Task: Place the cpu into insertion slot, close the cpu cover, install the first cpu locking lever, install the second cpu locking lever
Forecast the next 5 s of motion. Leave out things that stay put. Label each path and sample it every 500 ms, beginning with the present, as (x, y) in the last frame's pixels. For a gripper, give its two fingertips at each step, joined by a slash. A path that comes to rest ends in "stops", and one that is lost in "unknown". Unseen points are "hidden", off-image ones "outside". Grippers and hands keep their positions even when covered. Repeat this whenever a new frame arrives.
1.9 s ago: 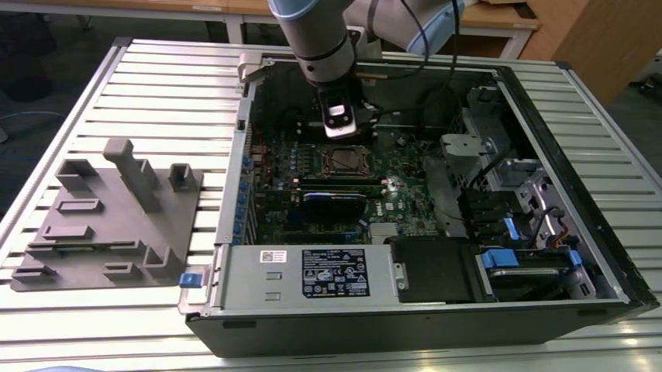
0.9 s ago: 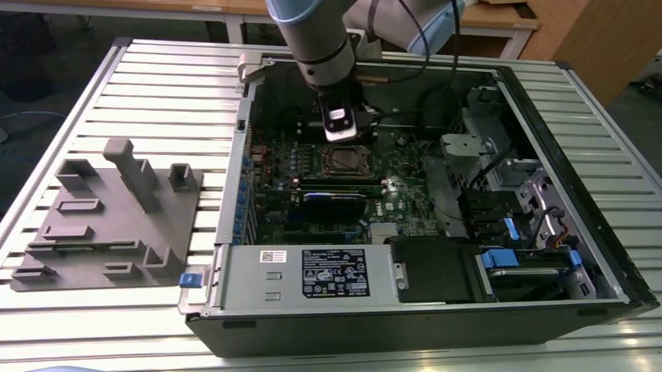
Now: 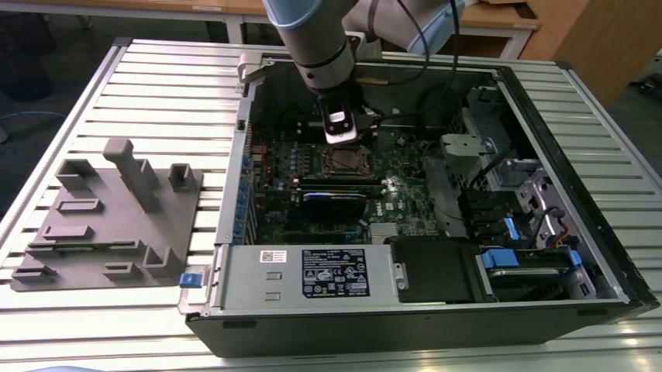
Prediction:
gripper: (359, 143)/(358, 143) (359, 144)/(359, 144) (359, 144)/(359, 144) (359, 145)/(359, 145) (359, 142)/(359, 142) (360, 138)/(360, 138) (361, 137)/(360, 136) (361, 137)/(360, 136) (357, 138)/(357, 138) (351, 140)/(350, 140) (345, 142)/(344, 142)

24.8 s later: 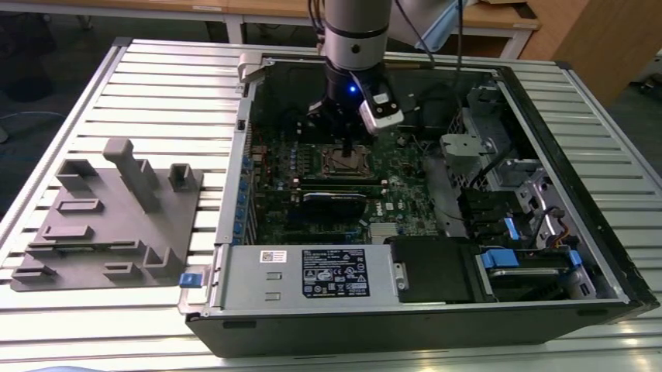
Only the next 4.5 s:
gripper: (348, 153)/(348, 153) (348, 156)/(348, 156) (348, 159)/(348, 159) (349, 161)/(348, 161) (349, 163)/(349, 163) (348, 163)/(348, 163) (345, 165)/(345, 165) (343, 168)/(342, 168) stops

